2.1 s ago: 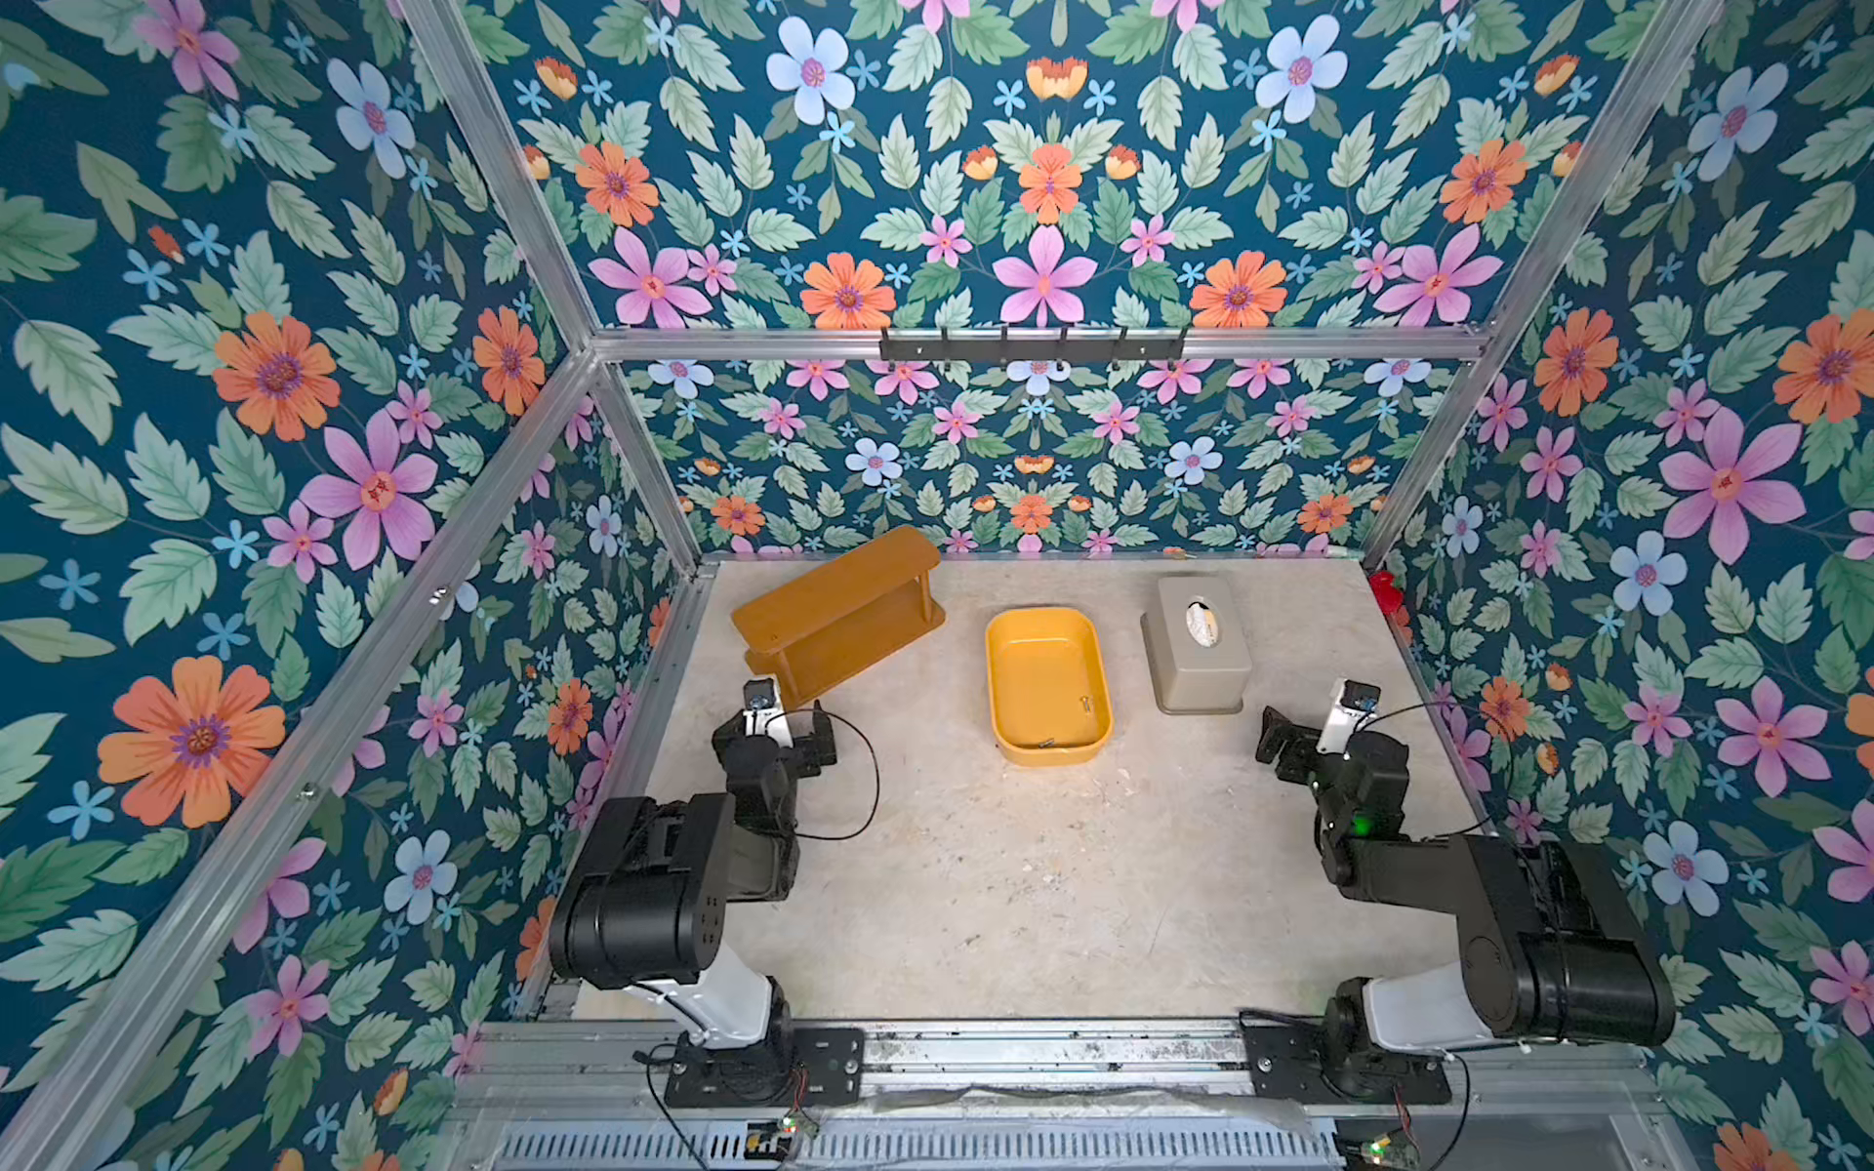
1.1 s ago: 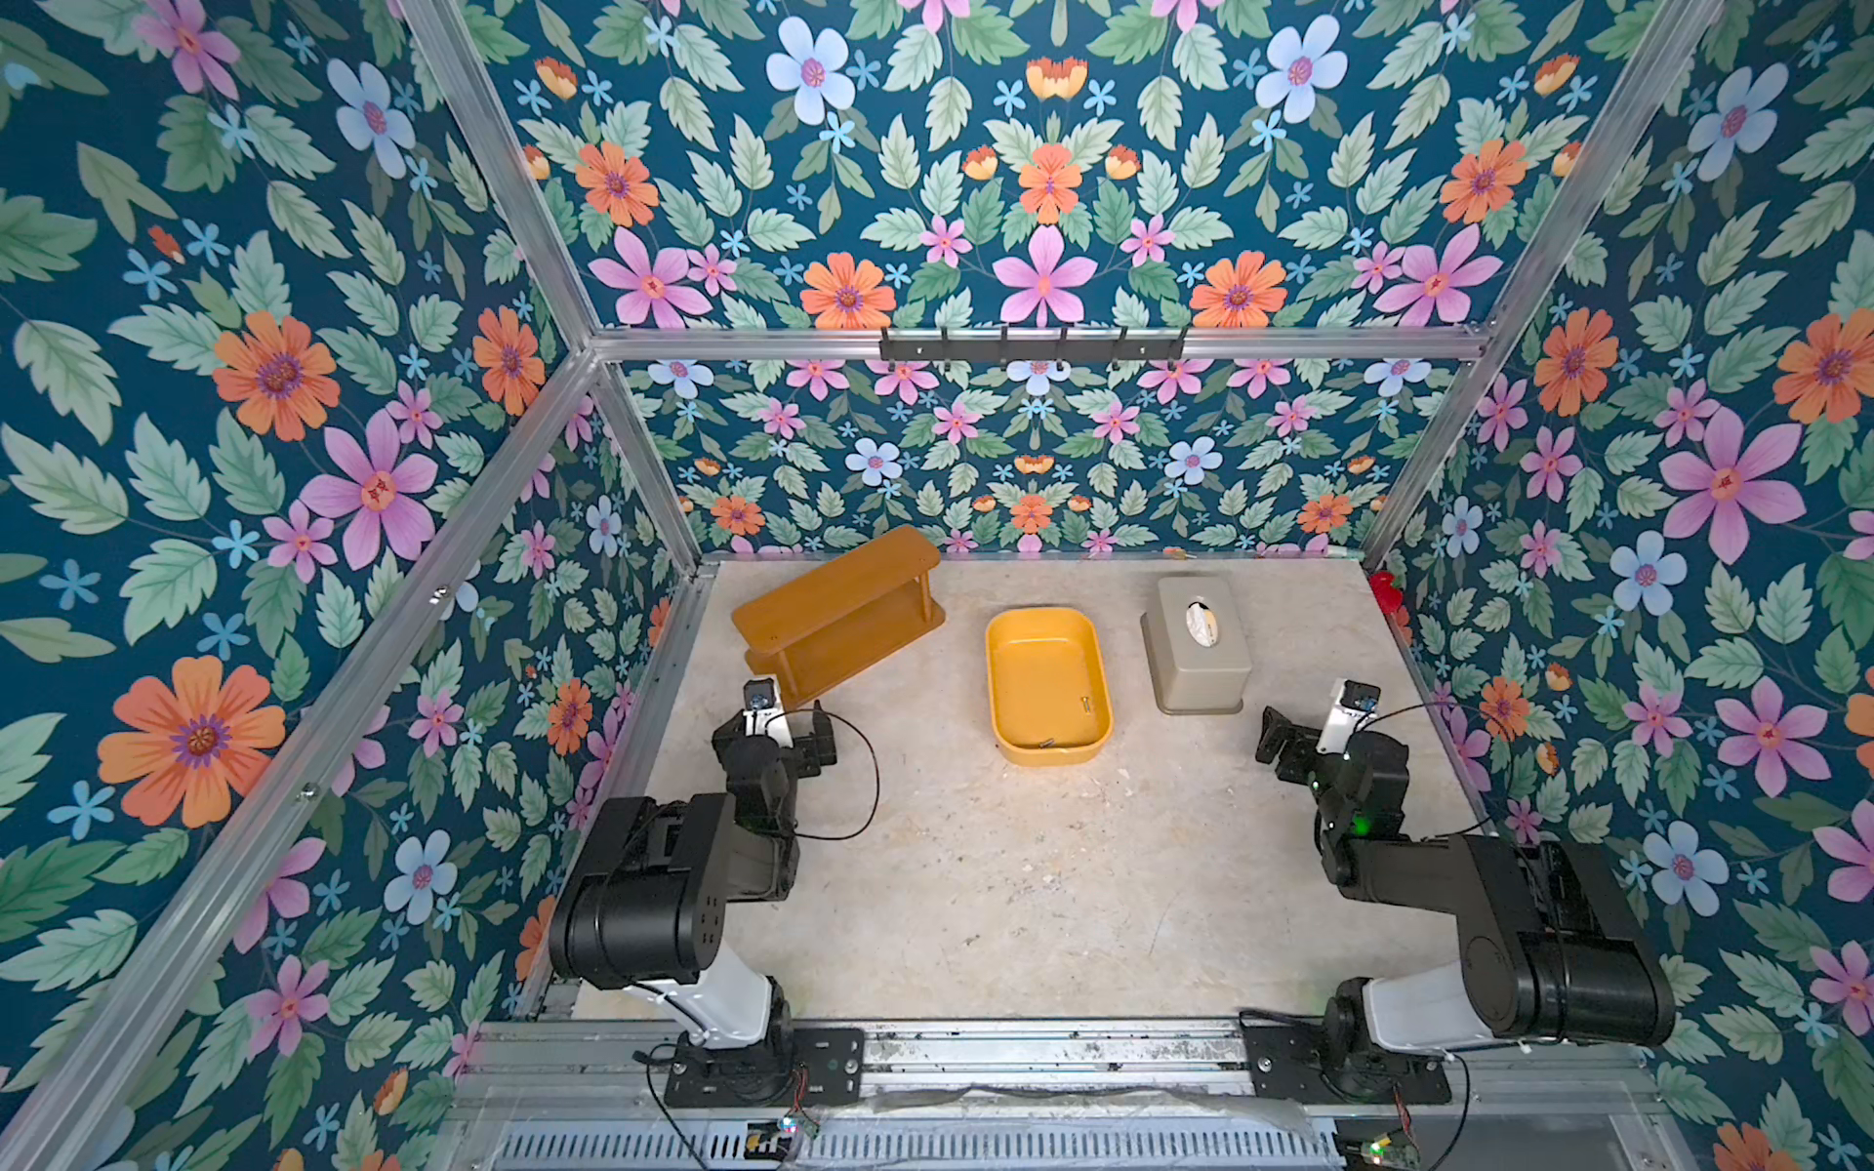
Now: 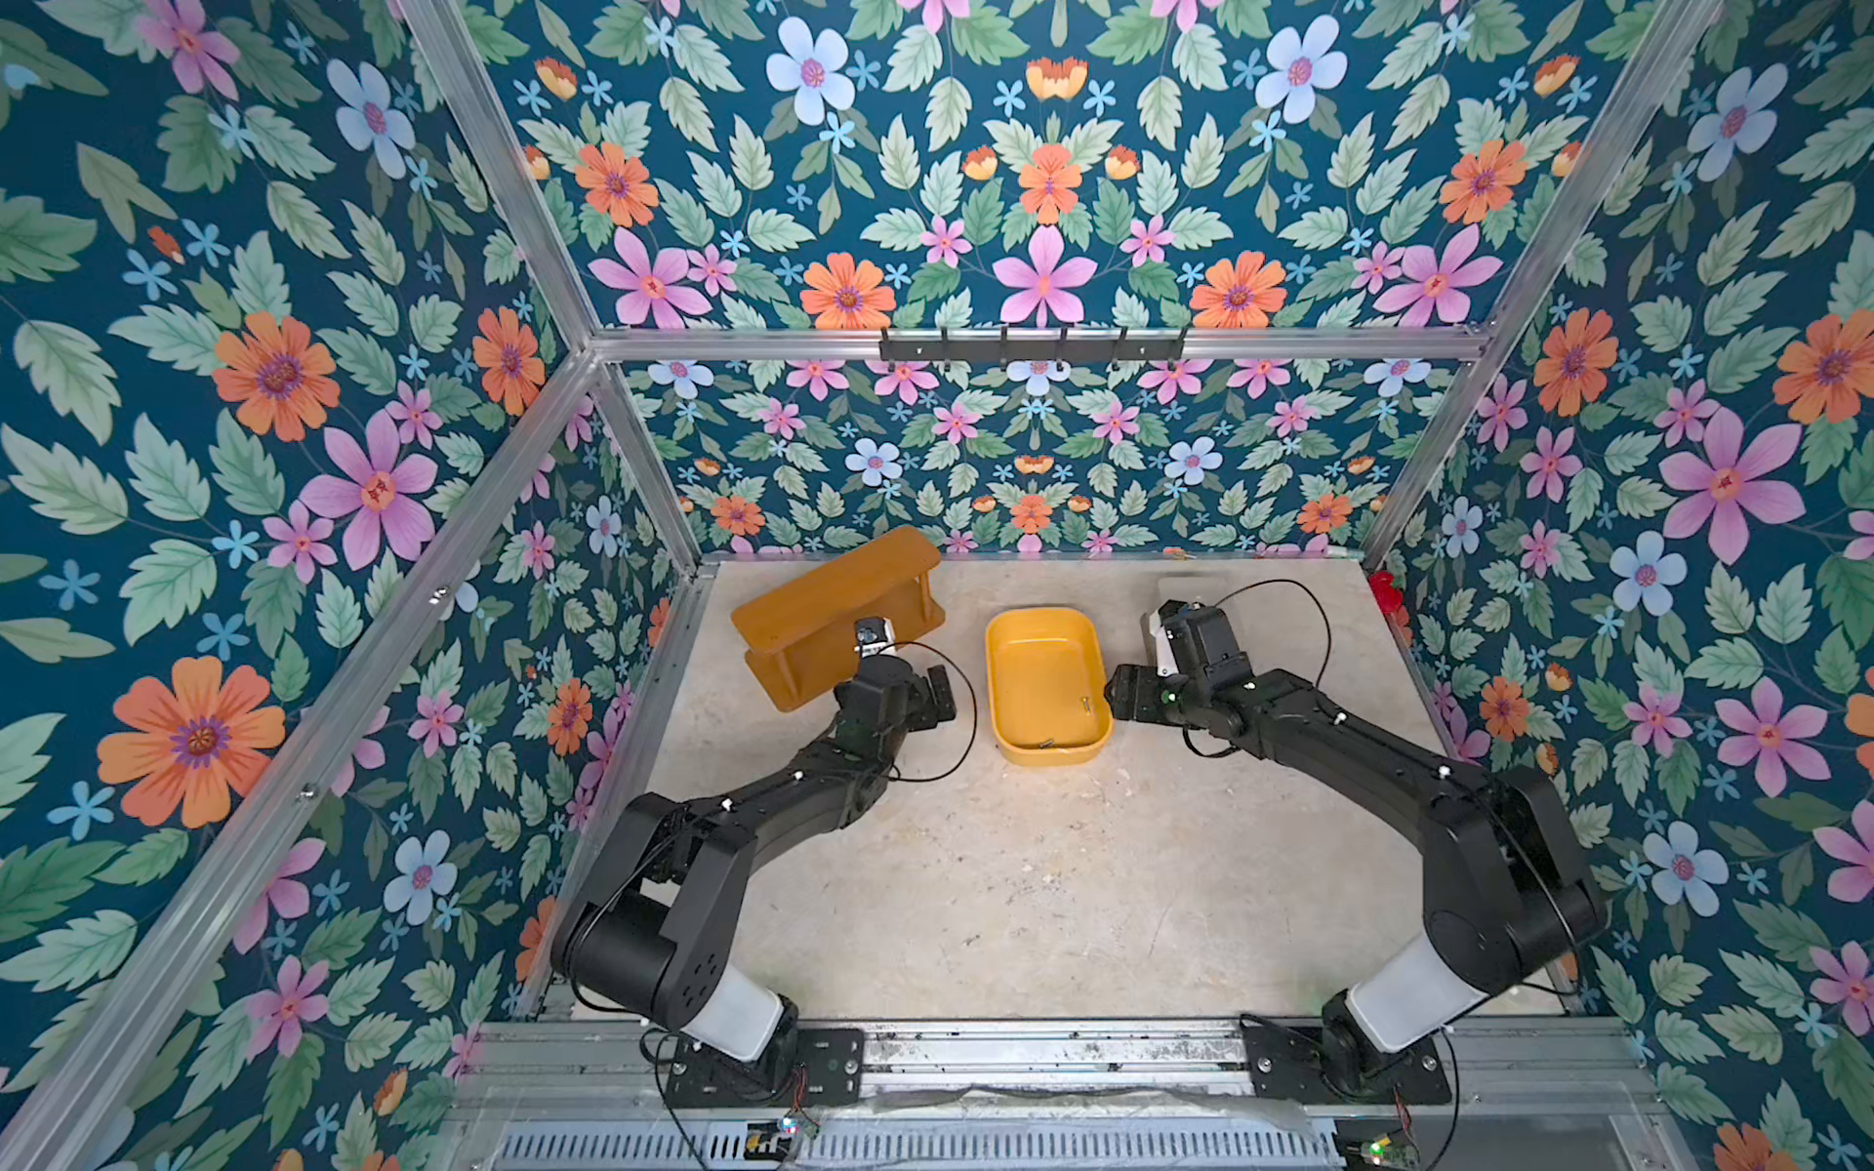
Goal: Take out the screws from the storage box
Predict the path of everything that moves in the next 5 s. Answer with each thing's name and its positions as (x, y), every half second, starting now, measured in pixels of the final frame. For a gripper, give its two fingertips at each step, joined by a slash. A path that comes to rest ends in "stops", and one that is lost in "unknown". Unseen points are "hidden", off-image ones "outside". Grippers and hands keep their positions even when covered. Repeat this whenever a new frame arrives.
yellow storage box: (1048, 682) (1051, 682) (1061, 692) (1077, 747) (1084, 819) stops
small metal screw: hidden hidden (1062, 746) (1088, 775) (1096, 796) (1072, 765) hidden hidden hidden hidden hidden
small metal screw: (1086, 703) (1081, 715) (1076, 746) (1096, 776) (1099, 804) (1073, 779) hidden hidden hidden hidden hidden
small metal screw: hidden hidden (1068, 746) (1090, 774) (1098, 790) (1078, 761) hidden hidden hidden hidden hidden
left gripper: (922, 676)/(946, 685) (925, 682)/(949, 691) (927, 675)/(950, 684) (935, 680)/(959, 689) (961, 724)/(982, 739) (1009, 750)/(1019, 775) (1046, 762)/(1054, 791) (1074, 769)/(1088, 798) (1078, 776)/(1092, 802) stops
right gripper: (1107, 691)/(1130, 694) (1104, 706)/(1119, 706) (1116, 709)/(1124, 709) (1140, 754)/(1149, 754) (1141, 834)/(1150, 834) (1132, 848)/(1142, 848) (1145, 838)/(1158, 843) (1173, 817)/(1188, 833) stops

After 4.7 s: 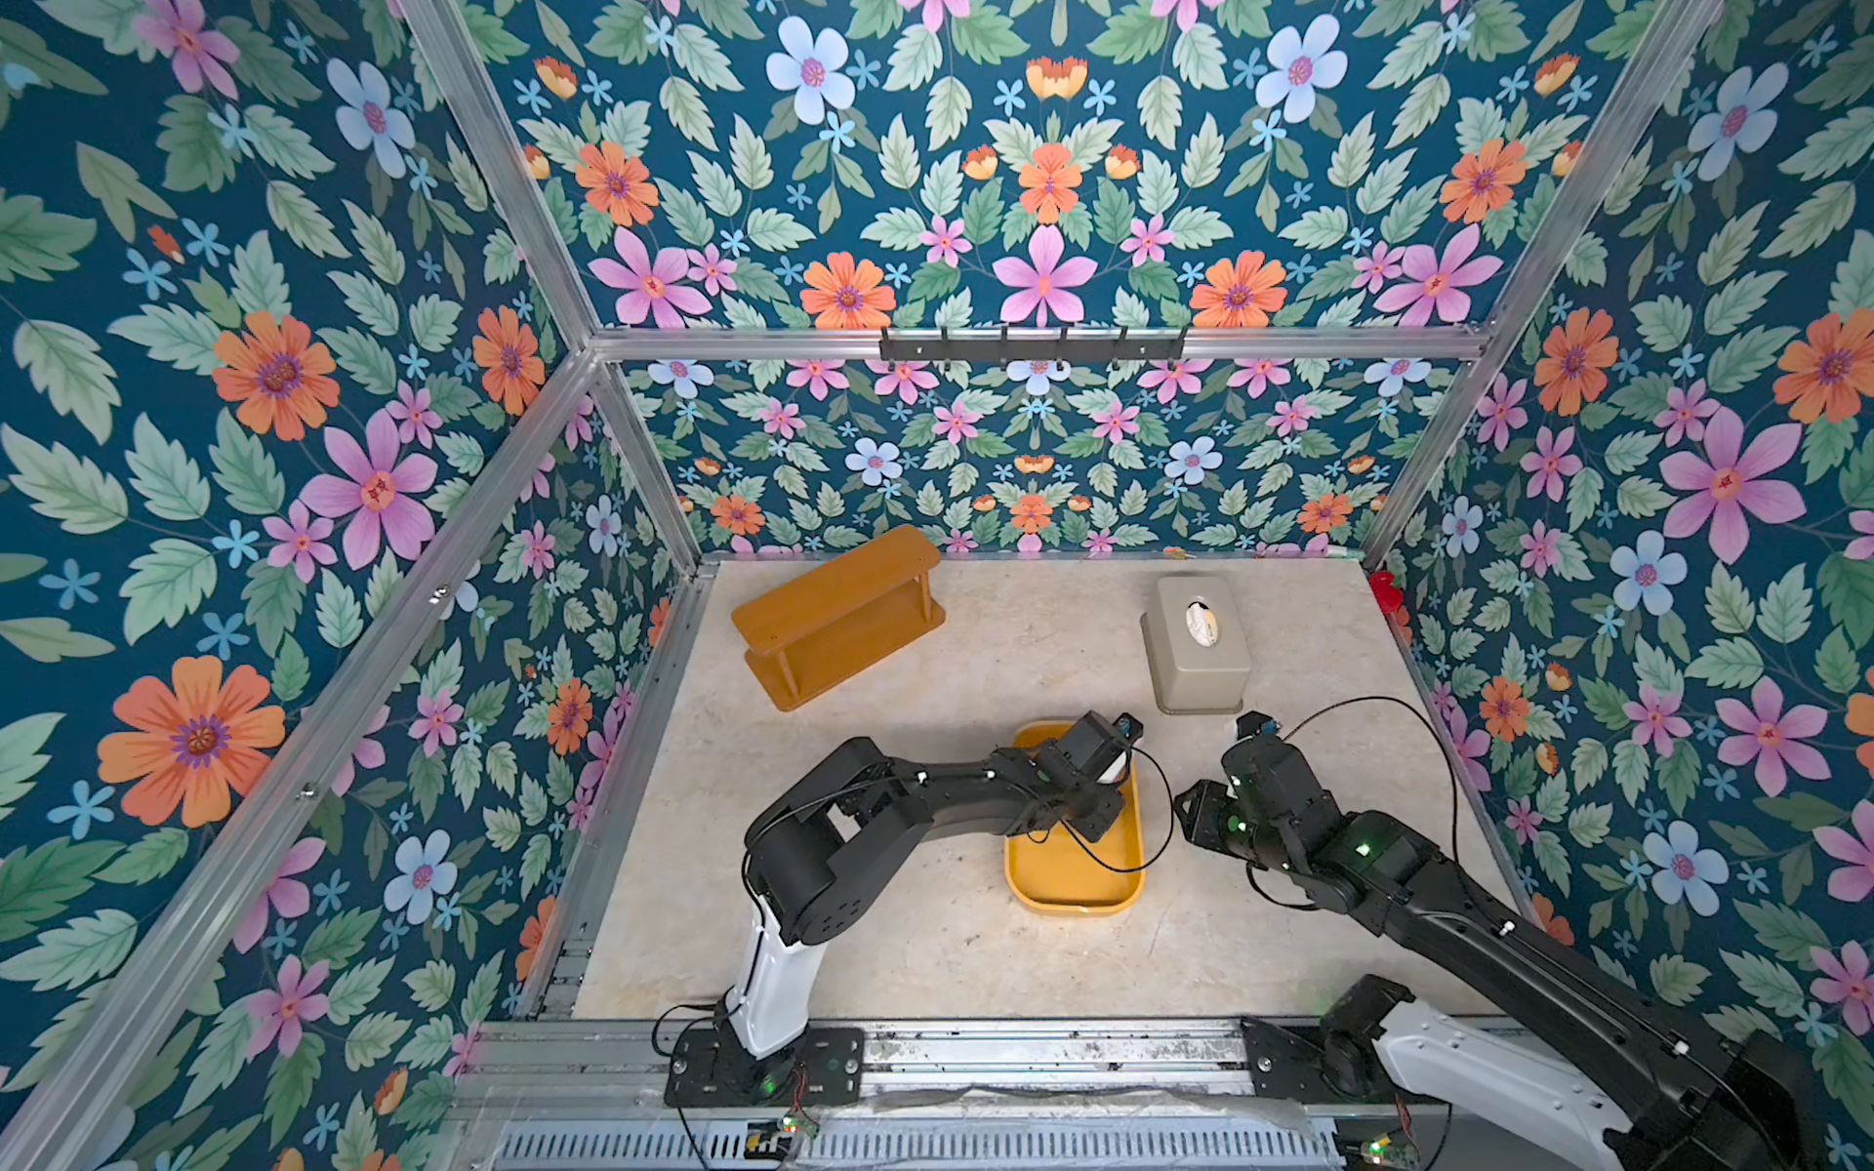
left gripper: (1086, 779)/(1095, 793) (1093, 781)/(1097, 789) (1092, 782)/(1094, 787) (1049, 771)/(1052, 777) (963, 802)/(966, 808) stops
right gripper: (1177, 802)/(1192, 820) (1181, 804)/(1196, 822) (1179, 800)/(1194, 817) (1135, 784)/(1149, 800) (1060, 770)/(1072, 785) stops

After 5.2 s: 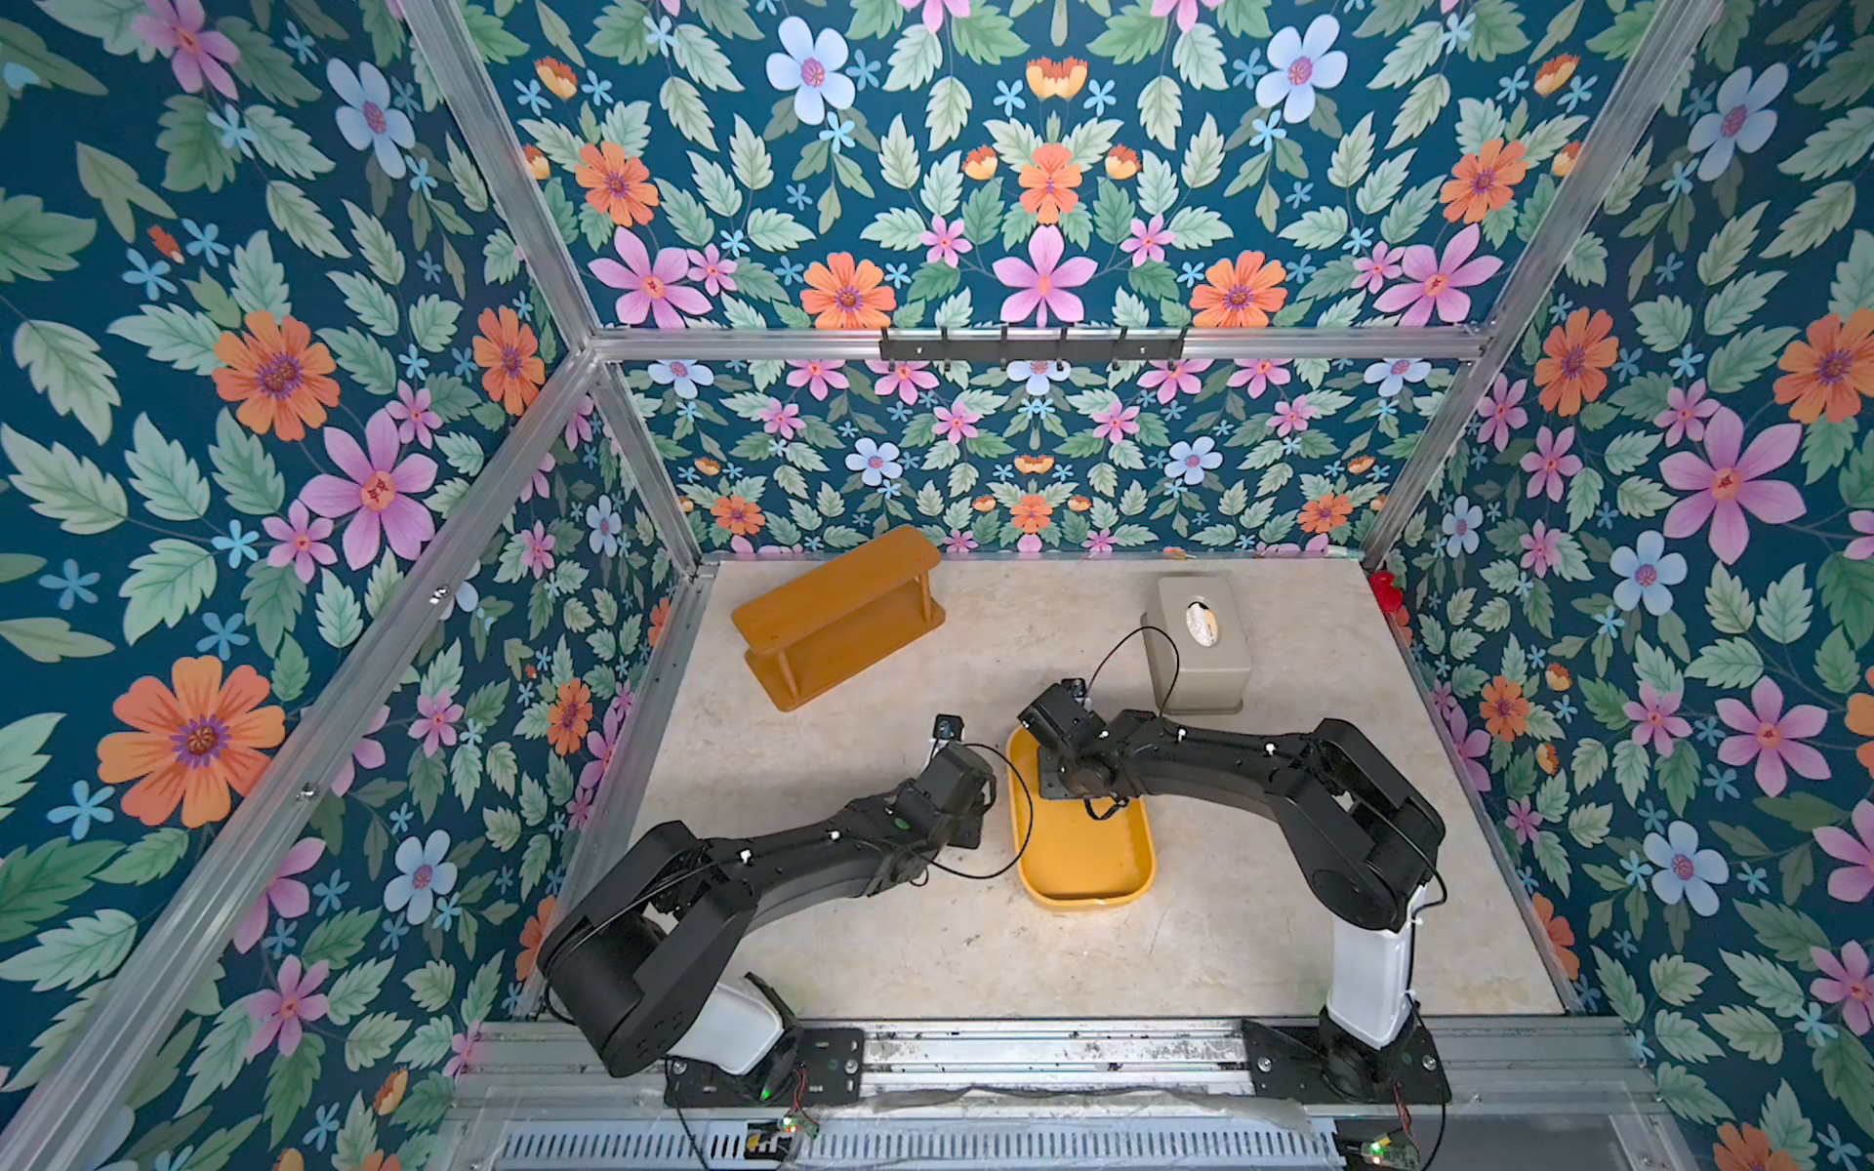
left gripper: (955, 811)/(969, 823) (955, 811)/(969, 823) (955, 811)/(969, 823) (956, 810)/(970, 821) (963, 802)/(977, 814) (969, 793)/(984, 805) (969, 793)/(984, 805) (978, 787)/(993, 798) (1001, 770)/(1016, 782) (1065, 773)/(1077, 788) (1073, 776)/(1085, 790)
right gripper: (1048, 776)/(1060, 785) (1043, 776)/(1054, 785) (1040, 779)/(1051, 787) (1041, 781)/(1052, 790) (1049, 794)/(1060, 802) (1060, 805)/(1068, 810) (1054, 798)/(1060, 801) (1061, 781)/(1067, 784) (1101, 764)/(1107, 767) (1179, 811)/(1185, 814) (1175, 824)/(1181, 827)

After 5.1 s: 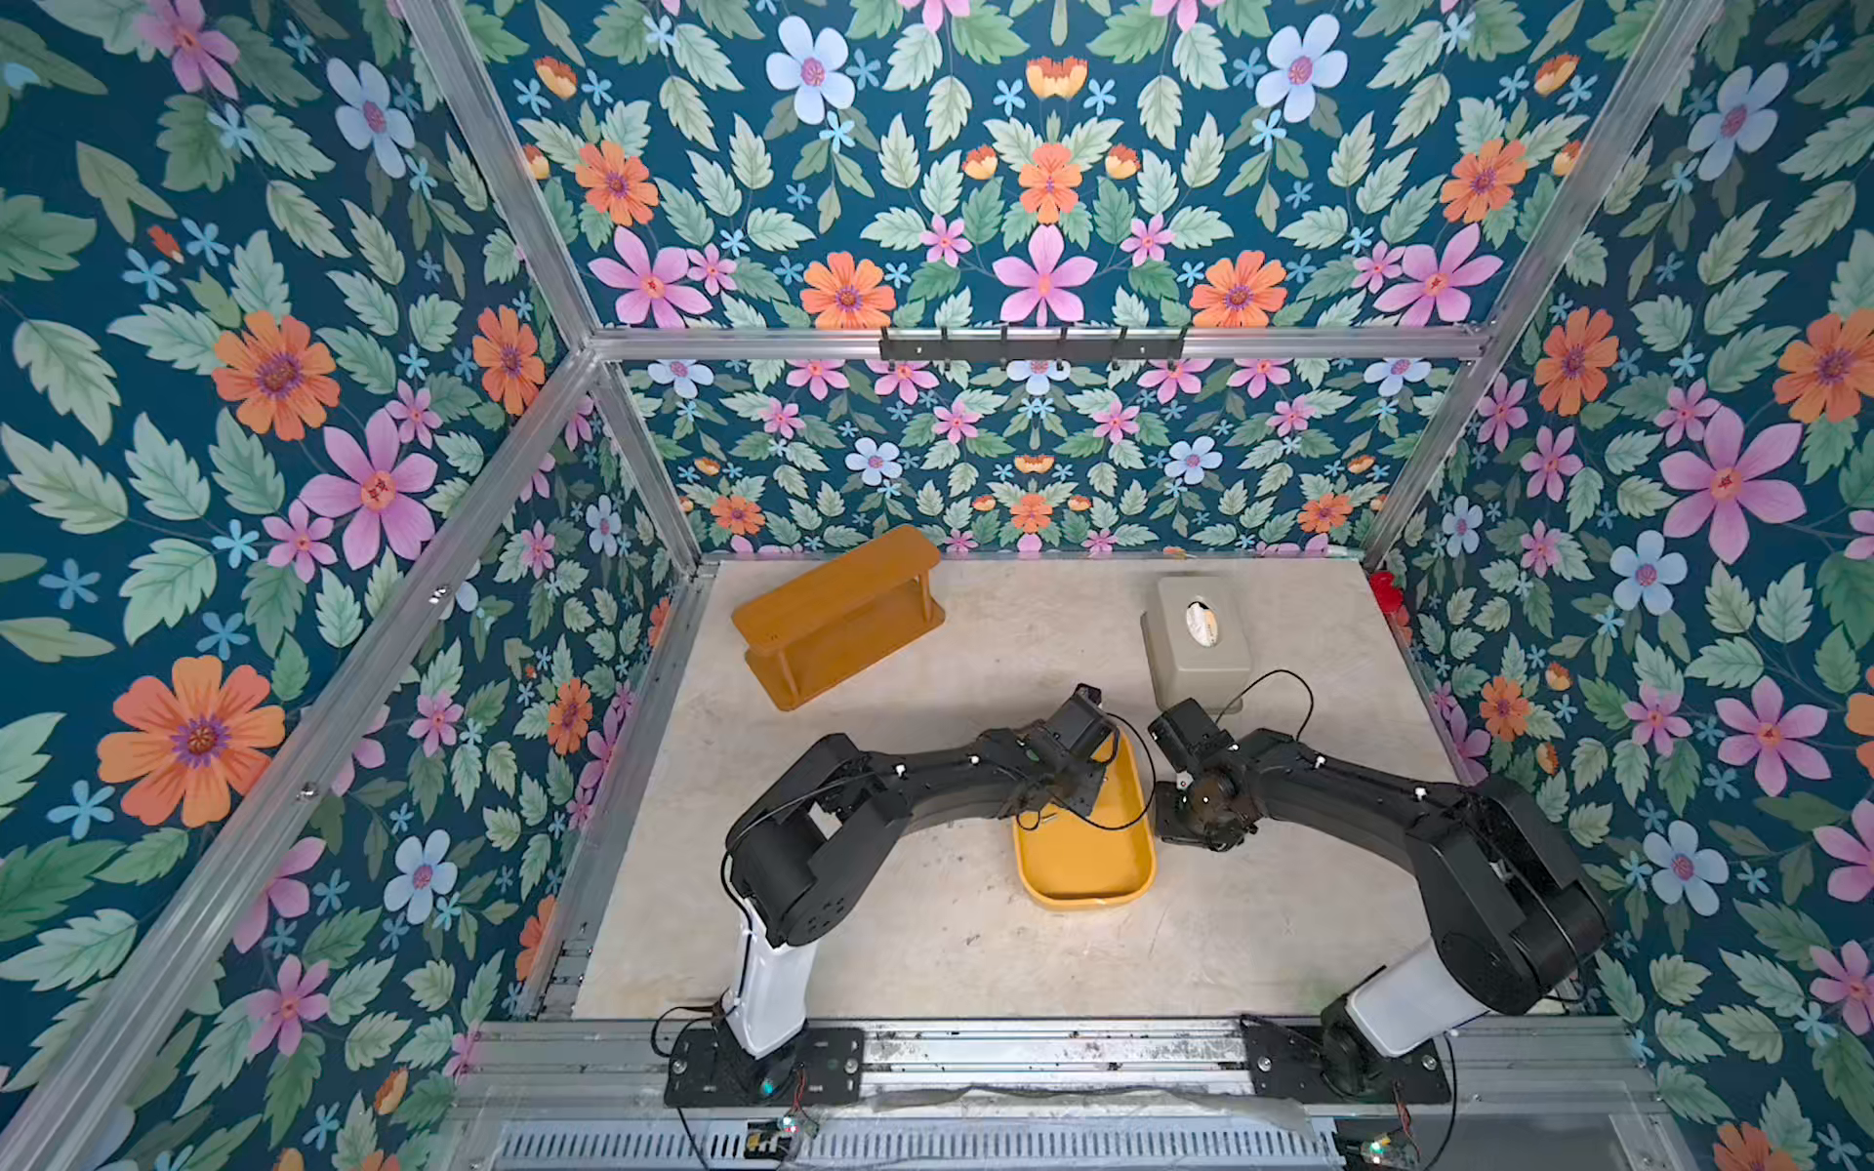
left gripper: (1075, 776)/(1086, 790) (1079, 772)/(1091, 786) (1083, 768)/(1097, 780) (1097, 765)/(1110, 774) (1098, 771)/(1106, 779) (1098, 776)/(1103, 782) (1098, 779)/(1101, 785) (1096, 779)/(1099, 785) (1083, 781)/(1086, 787) (1048, 764)/(1051, 770) (960, 805)/(963, 811)
right gripper: (1174, 826)/(1180, 828) (1172, 821)/(1180, 825) (1167, 818)/(1180, 823) (1165, 817)/(1180, 823) (1165, 816)/(1180, 822) (1165, 813)/(1180, 819) (1165, 810)/(1179, 816) (1162, 806)/(1177, 813) (1159, 796)/(1173, 805) (1144, 800)/(1162, 811) (1069, 831)/(1113, 855)

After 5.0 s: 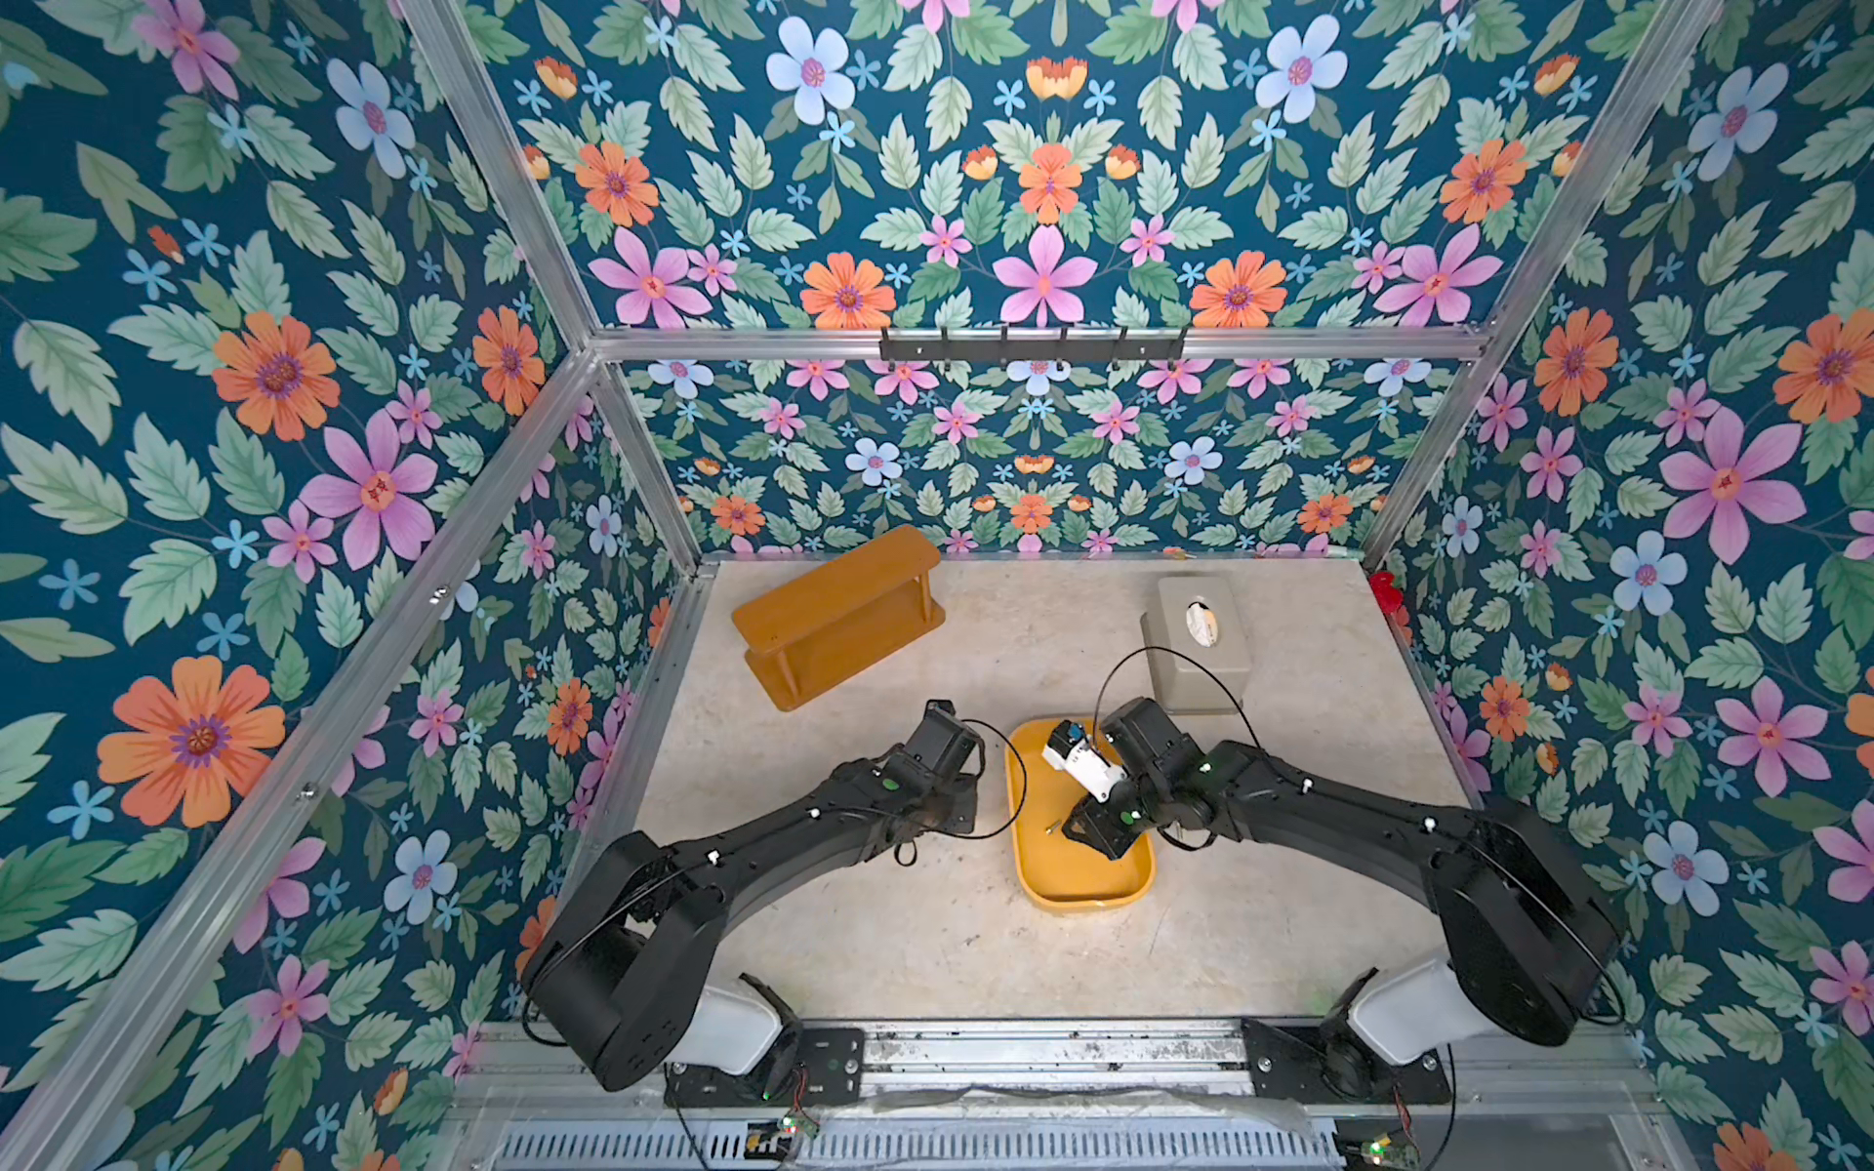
left gripper: (960, 805)/(963, 811) (951, 820)/(955, 826) (949, 823)/(955, 828) (945, 815)/(957, 827) (943, 811)/(955, 823) (938, 806)/(952, 818) (938, 800)/(953, 812) (940, 790)/(955, 802) (1012, 748)/(1027, 761) (1079, 746)/(1093, 760) (1074, 758)/(1089, 773)
right gripper: (1069, 831)/(1113, 855) (1055, 830)/(1108, 837) (1060, 837)/(1116, 834) (1058, 831)/(1113, 829) (1054, 823)/(1107, 823) (1050, 820)/(1093, 823) (1051, 810)/(1091, 817) (1057, 790)/(1095, 805) (1112, 766)/(1143, 790) (1168, 798)/(1183, 817) (1168, 825)/(1183, 839)

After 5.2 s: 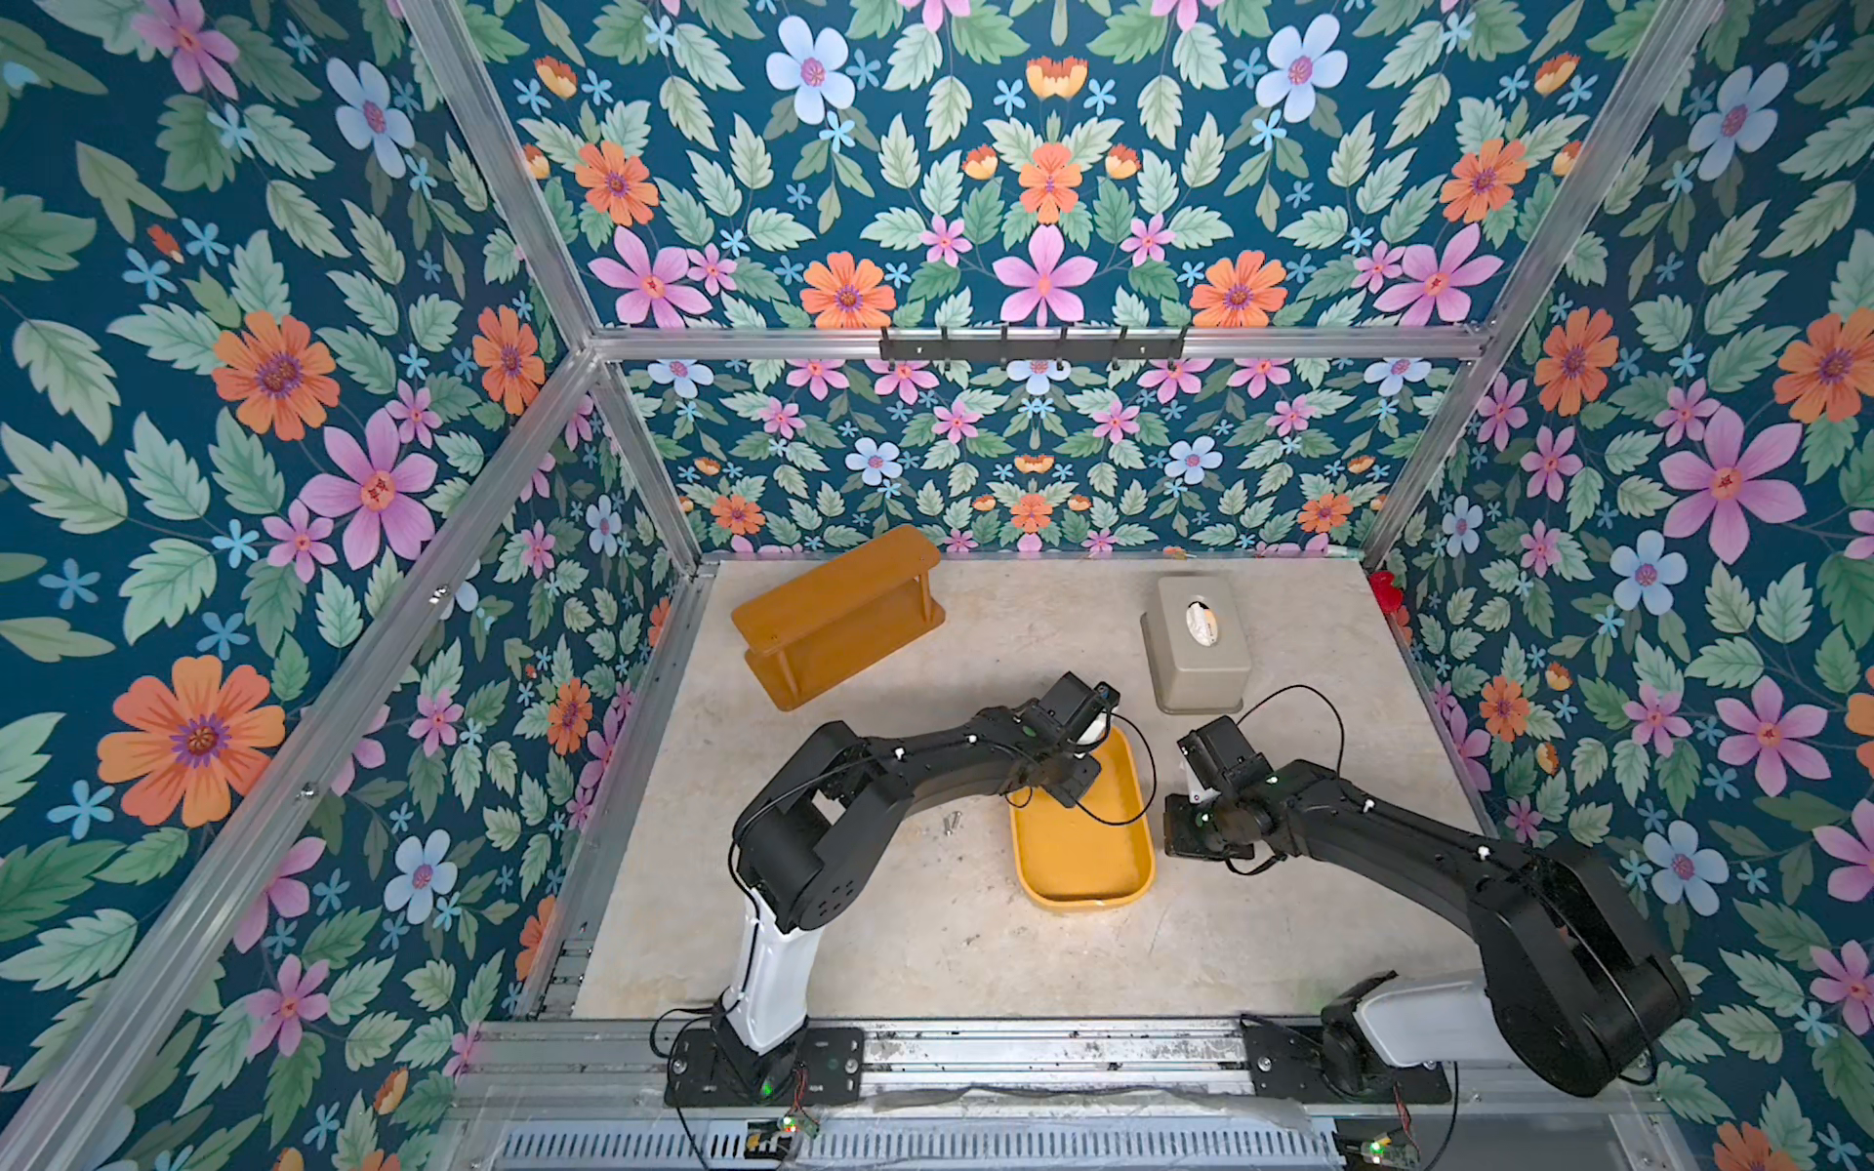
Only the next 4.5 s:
left gripper: (1072, 764)/(1086, 779) (1080, 764)/(1092, 777) (1086, 764)/(1095, 774) (1088, 766)/(1093, 773) (1091, 763)/(1094, 769) (1087, 750)/(1090, 756) (1038, 747)/(1041, 753) (979, 786)/(982, 792) (966, 812)/(969, 818) (964, 812)/(973, 822)
right gripper: (1168, 837)/(1183, 849) (1168, 837)/(1184, 851) (1168, 834)/(1186, 849) (1168, 820)/(1186, 835) (1171, 805)/(1189, 821) (1173, 796)/(1190, 815) (1162, 792)/(1179, 812) (1142, 792)/(1162, 813) stops

